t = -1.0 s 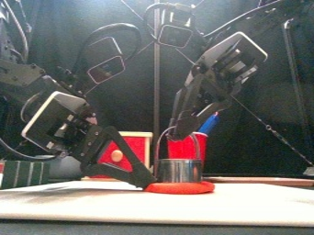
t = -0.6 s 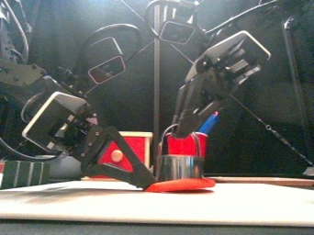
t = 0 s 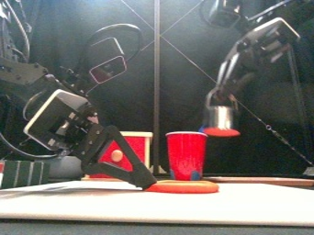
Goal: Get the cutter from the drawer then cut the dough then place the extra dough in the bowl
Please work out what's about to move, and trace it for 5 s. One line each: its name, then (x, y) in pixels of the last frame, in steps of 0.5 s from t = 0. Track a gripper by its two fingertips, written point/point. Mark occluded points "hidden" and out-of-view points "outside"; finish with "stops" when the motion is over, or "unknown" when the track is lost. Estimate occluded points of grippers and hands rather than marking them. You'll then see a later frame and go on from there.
metal round cutter with handle: (221, 113) (245, 160) (247, 166) stops
red dough ring: (182, 186) (179, 175) (179, 176) (172, 184) (171, 185) (171, 185) (171, 185) (171, 185) (173, 163) (154, 102) (107, 105)
left gripper: (149, 187)/(155, 182) (154, 150)/(159, 146) (155, 150)/(159, 146) (161, 135)/(167, 129) (168, 158)/(173, 154) (165, 183)/(172, 179) (165, 183)/(170, 180) (164, 183)/(168, 180) (165, 151)/(170, 148) (150, 87)/(154, 84) (106, 92)/(109, 89)
right gripper: (216, 97)/(222, 98) (236, 141)/(243, 142) (227, 142)/(243, 139) (221, 136)/(236, 131) (221, 137)/(236, 132) (222, 140)/(237, 135) (223, 144)/(237, 139) (223, 144)/(237, 139) (222, 143)/(236, 138) (209, 135)/(221, 132) (170, 108)/(173, 112)

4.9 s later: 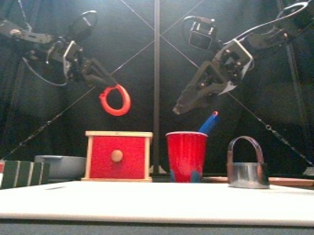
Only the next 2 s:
red dough ring: (115, 100) (76, 127) (63, 138) hidden hidden
left gripper: (113, 86)/(116, 84) (78, 112)/(81, 110) (66, 124)/(70, 122) (68, 124)/(76, 117) (69, 123)/(80, 112)
right gripper: (174, 110)/(178, 113) (152, 97)/(155, 105) (143, 92)/(145, 102) stops

